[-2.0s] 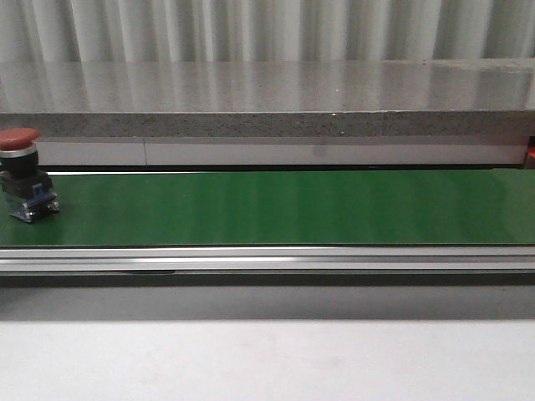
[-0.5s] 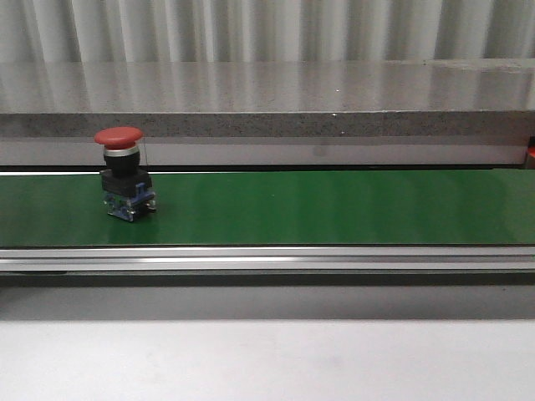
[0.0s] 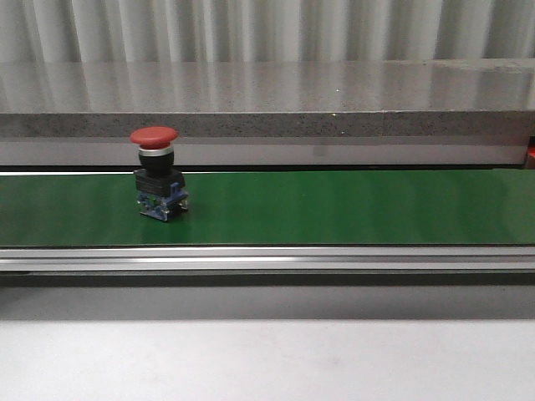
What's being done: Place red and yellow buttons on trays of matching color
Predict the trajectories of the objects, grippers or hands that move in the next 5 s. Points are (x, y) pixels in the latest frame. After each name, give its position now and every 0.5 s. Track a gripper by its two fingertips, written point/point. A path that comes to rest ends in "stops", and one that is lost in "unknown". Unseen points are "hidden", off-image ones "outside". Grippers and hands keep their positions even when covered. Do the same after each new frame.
red mushroom push button: (160, 173) (194, 173) (228, 173) (262, 173) (294, 173) (325, 172) (358, 172) (391, 171) (427, 171) (462, 160) (481, 143)
yellow mushroom push button: hidden hidden hidden (1, 200) (8, 191) (19, 176) (49, 175) (80, 174) (115, 174) (149, 173) (183, 173)
black robot gripper: outside outside outside outside outside outside outside outside (494, 142)/(529, 134) (454, 156)/(511, 144) (471, 140)/(498, 129)

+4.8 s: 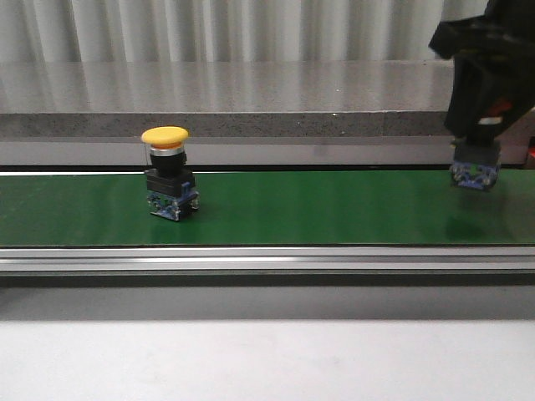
yellow mushroom push button: (170, 173) (202, 173) (235, 173) (268, 173) (301, 172) (332, 172) (366, 171) (399, 171) (433, 171) (467, 171) (493, 171)
black robot gripper: (471, 140)/(498, 129) outside outside outside outside outside outside (526, 92)/(533, 88) (505, 154)/(533, 137) (479, 171)/(530, 148) (483, 171)/(520, 156)

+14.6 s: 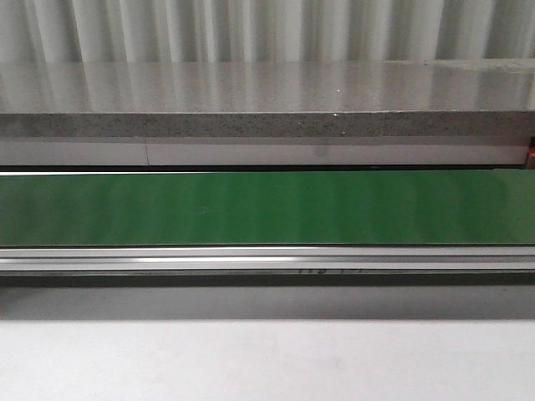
red push button with yellow tab: hidden hidden hidden hidden hidden hidden (5, 181) (23, 180) (53, 179) (83, 178) (116, 178)

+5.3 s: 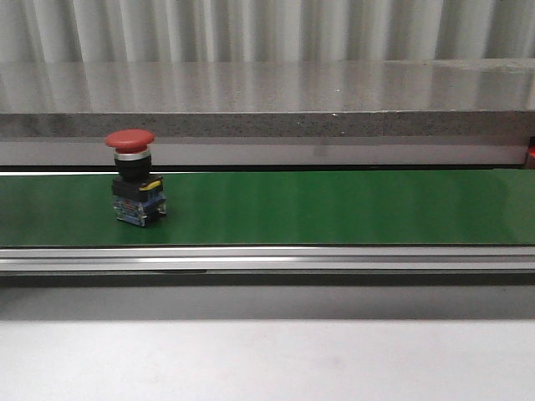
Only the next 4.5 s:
red push button with yellow tab: (136, 178) (171, 178) (205, 177) (239, 177) (272, 177) (306, 177) (341, 176) (377, 176) (414, 176) (444, 175)
yellow mushroom push button: hidden hidden hidden hidden (3, 180) (13, 177) (40, 176) (74, 176) (109, 176) (137, 175)

